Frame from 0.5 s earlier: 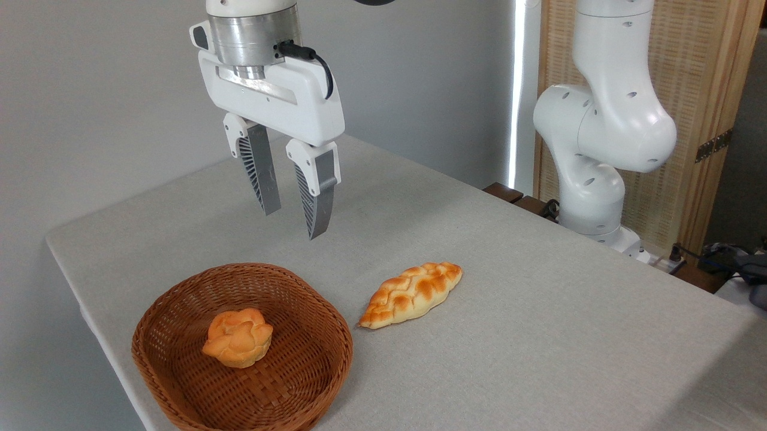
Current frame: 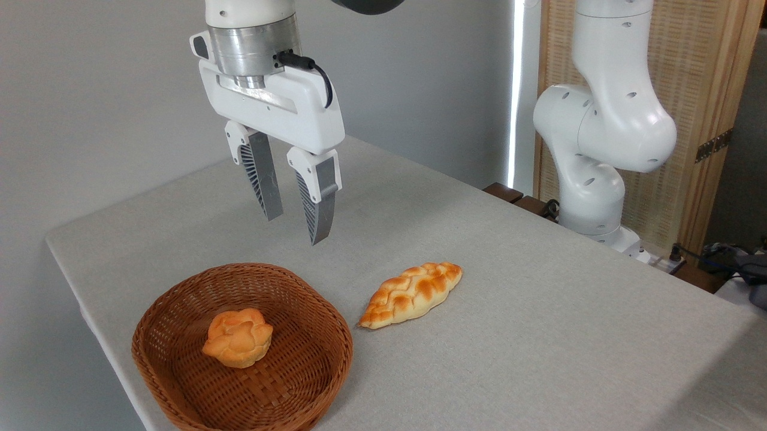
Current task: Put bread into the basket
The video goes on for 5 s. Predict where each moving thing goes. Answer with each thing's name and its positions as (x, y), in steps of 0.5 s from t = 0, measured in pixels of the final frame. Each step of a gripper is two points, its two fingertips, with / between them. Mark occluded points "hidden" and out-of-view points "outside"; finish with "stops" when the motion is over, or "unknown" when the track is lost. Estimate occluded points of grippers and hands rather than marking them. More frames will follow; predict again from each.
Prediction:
long braided bread loaf: (411, 295) (411, 295) (411, 295) (411, 295) (411, 295) (411, 295) (411, 296) (411, 295) (410, 294) (409, 293) (400, 265)
robot gripper: (273, 219)/(318, 243) (315, 228)/(357, 254) (357, 236)/(395, 264) (384, 250)/(421, 279) (397, 263)/(433, 292) (403, 272)/(437, 301) (402, 277)/(436, 307) (401, 280)/(433, 309) (401, 282)/(429, 307) (401, 282)/(424, 304) (393, 254)/(415, 275)

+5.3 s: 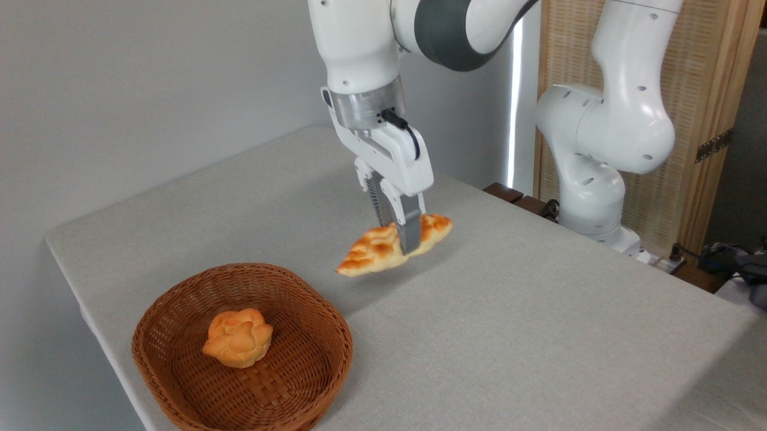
long braided bread loaf: (393, 244) (335, 250) (280, 268) (244, 329) (250, 346) (252, 355) (252, 370) stops
robot gripper: (387, 232)/(409, 254) (333, 235)/(355, 259) (279, 251)/(303, 278) (243, 311)/(267, 340) (246, 328)/(271, 359) (248, 330)/(274, 363) (244, 314)/(277, 356) (247, 267)/(288, 305) (249, 220)/(298, 254) (259, 223)/(306, 254) (268, 226)/(314, 255)

